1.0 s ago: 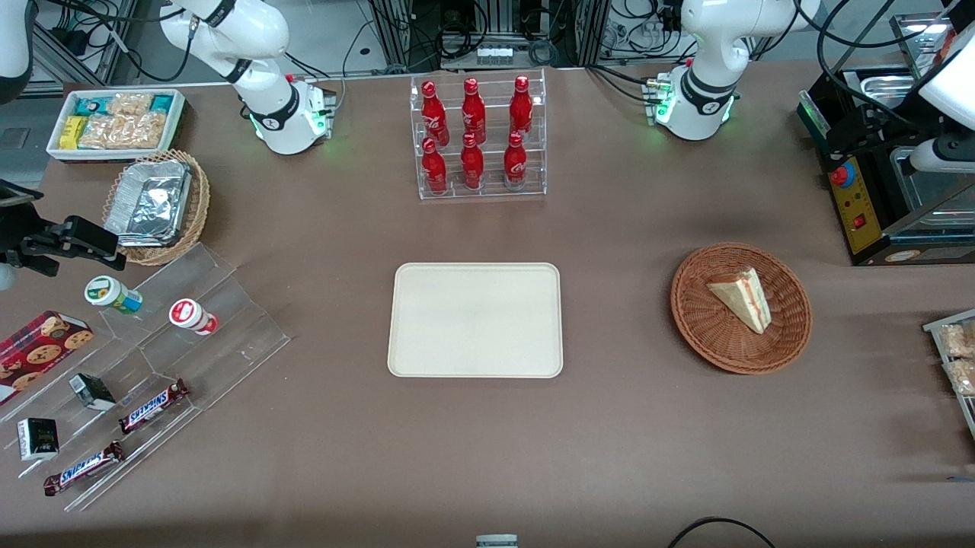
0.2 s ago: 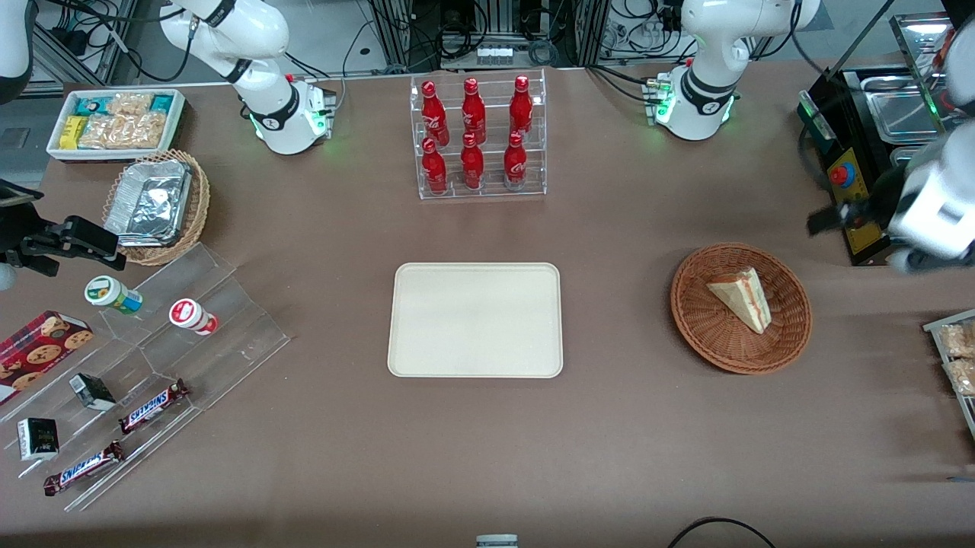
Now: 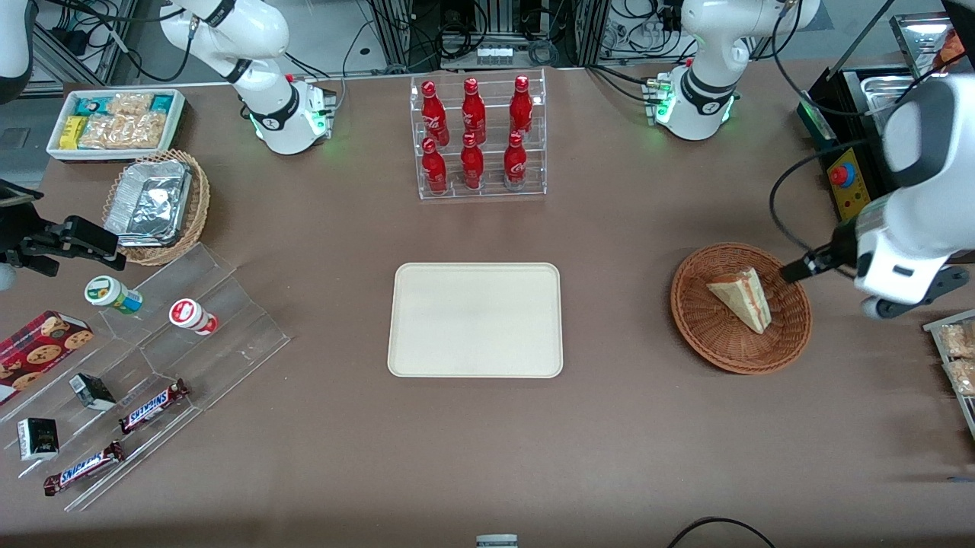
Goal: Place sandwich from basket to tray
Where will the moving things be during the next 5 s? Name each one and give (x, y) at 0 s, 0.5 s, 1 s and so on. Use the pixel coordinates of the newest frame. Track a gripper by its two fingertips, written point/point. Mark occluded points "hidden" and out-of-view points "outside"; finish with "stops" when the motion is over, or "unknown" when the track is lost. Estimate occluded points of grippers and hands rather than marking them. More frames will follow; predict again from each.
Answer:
triangular sandwich: (742, 297) (742, 297) (742, 297) (742, 297) (742, 297) (742, 297) (745, 295) (698, 295) (632, 299) (579, 308) (538, 321)
gripper: (785, 274)/(832, 251) (755, 305)/(781, 271) (756, 297)/(780, 264) (749, 298)/(773, 265) (739, 298)/(765, 268) (728, 299)/(754, 272) (737, 289)/(747, 278) (720, 263)/(728, 259) (646, 257)/(655, 255) (548, 273)/(557, 272) (531, 295)/(539, 295)

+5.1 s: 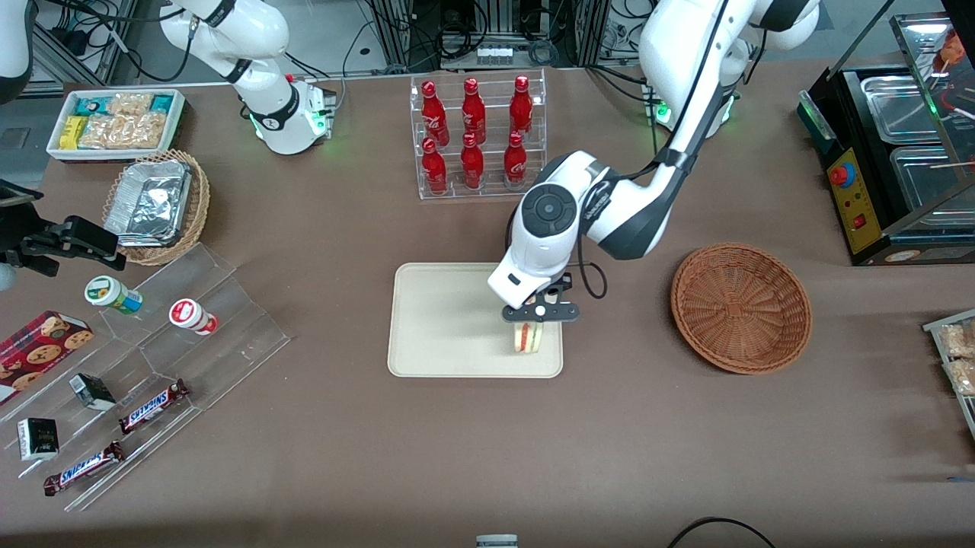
gripper: (527, 298)/(535, 297) (517, 300)/(525, 300) (520, 301)/(528, 301) (521, 302)/(529, 301) (519, 304)/(530, 303) (500, 306)/(540, 303) (545, 264)/(599, 258) (729, 205)/(791, 199) (804, 206)/(865, 201) (831, 210)/(893, 205) (813, 205)/(876, 200)

